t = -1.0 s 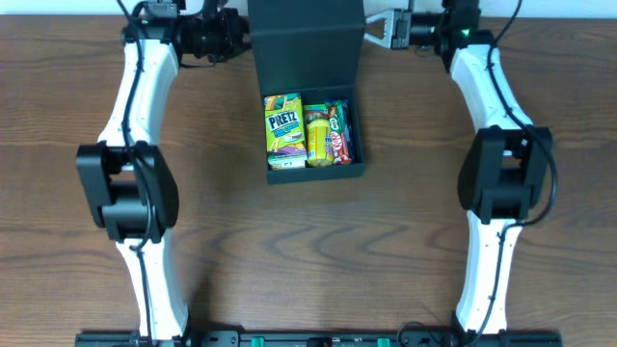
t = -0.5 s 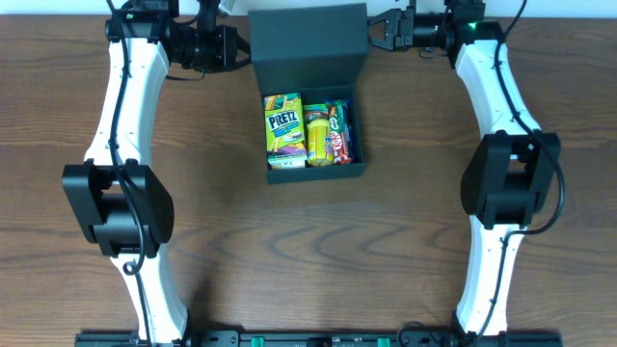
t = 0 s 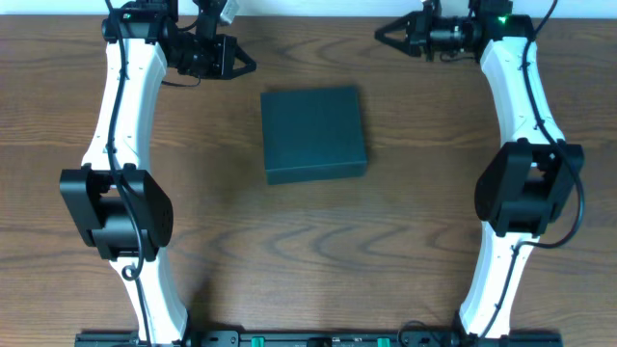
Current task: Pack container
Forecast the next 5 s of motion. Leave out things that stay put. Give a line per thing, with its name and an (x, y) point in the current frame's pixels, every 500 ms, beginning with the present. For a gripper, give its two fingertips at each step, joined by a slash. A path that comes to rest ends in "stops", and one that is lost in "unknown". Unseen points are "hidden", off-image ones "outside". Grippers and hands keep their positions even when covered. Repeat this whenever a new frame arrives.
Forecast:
left gripper: (255, 67)/(255, 65) (273, 98)/(273, 95) (266, 119)/(268, 113) (281, 192)/(283, 185) (293, 201)/(295, 195) (266, 201)/(253, 198) (217, 202)/(176, 205) (194, 204)/(138, 210) (193, 204)/(132, 215) (191, 204)/(127, 219) (191, 204)/(125, 220)
right gripper: (375, 36)/(375, 33) (414, 70)/(414, 66) (440, 105)/(440, 99) (414, 205)/(415, 201) (401, 230)/(402, 227) (401, 230)/(402, 227) (400, 230)/(401, 227) (400, 230)/(401, 227) (400, 230)/(401, 227) (400, 230)/(401, 227) (410, 229)/(438, 223)

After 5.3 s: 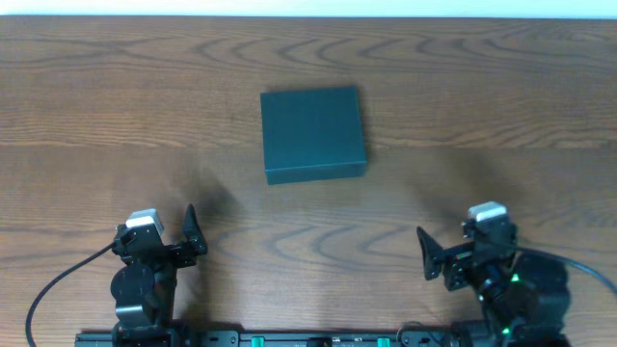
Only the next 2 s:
right gripper: (418, 227)/(472, 221) (408, 240)/(461, 232) stops

